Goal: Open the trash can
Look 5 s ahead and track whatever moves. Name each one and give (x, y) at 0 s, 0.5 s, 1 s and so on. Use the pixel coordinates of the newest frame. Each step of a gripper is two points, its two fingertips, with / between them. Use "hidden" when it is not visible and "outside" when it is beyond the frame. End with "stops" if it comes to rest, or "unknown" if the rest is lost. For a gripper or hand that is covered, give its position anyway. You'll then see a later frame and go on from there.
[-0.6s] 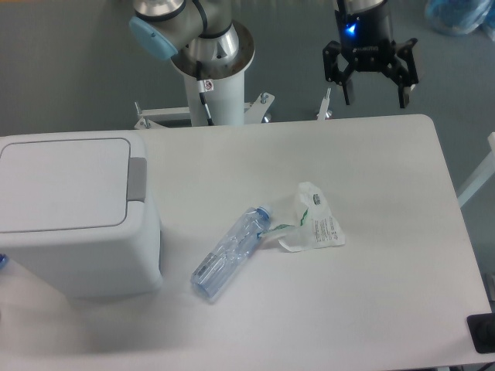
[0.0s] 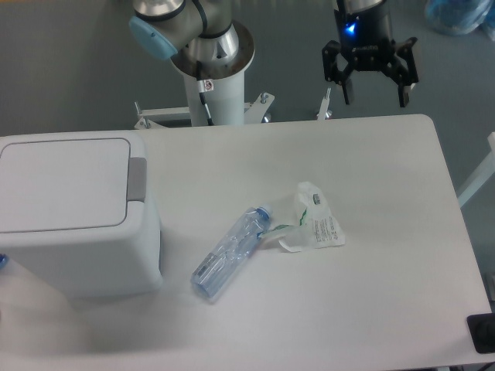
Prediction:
black two-finger gripper: (347, 104)/(403, 107) (290, 126)/(348, 127) (233, 148)/(294, 146) (191, 163)/(254, 162) (165, 173)/(229, 175) (139, 182)/(203, 187) (140, 184)/(203, 189) stops

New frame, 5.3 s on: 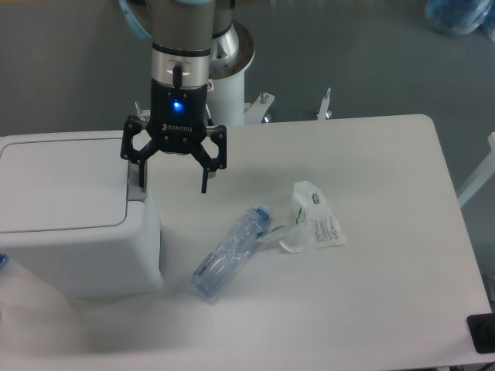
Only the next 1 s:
white trash can lid: (63, 184) (15, 166) (5, 169)
black two-finger gripper: (142, 187)/(203, 193) (142, 187)/(204, 193) (160, 180)/(225, 182)

